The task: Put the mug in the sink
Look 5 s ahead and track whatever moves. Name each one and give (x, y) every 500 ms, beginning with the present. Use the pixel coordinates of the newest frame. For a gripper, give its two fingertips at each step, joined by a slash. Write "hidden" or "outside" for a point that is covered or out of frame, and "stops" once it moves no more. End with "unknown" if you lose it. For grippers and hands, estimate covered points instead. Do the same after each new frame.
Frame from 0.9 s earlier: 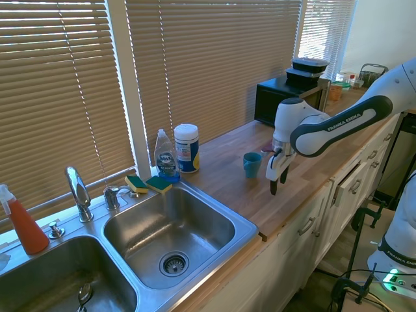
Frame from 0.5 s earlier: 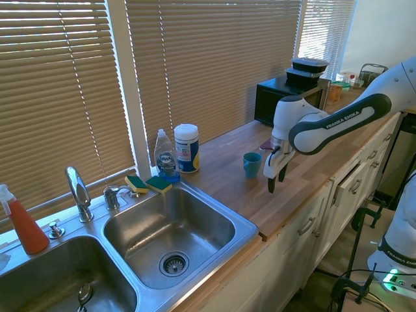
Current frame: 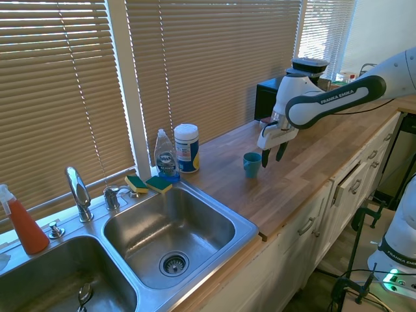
teal mug: (252, 165) (252, 165) (252, 165) (252, 165) (251, 165) (250, 165) (246, 164) (232, 162) (211, 174) (187, 193) (164, 211)
gripper: (278, 160)/(265, 167) (271, 152)/(256, 155) (269, 154)/(253, 156) (268, 161)/(252, 163) (264, 163)/(254, 165) (259, 164)/(256, 165) (254, 165)/(254, 165) (237, 159)/(237, 159) (220, 166)/(220, 166) (196, 181)/(195, 181) (171, 208)/(170, 208)

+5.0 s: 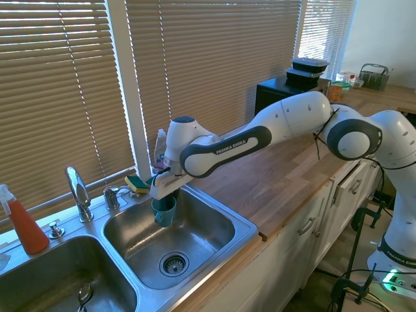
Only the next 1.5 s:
teal mug: (164, 211) (160, 234) (166, 241) (168, 240)
gripper: (171, 208)/(170, 208) (167, 228)/(167, 229) (173, 236)/(173, 236) (173, 234)/(173, 235)

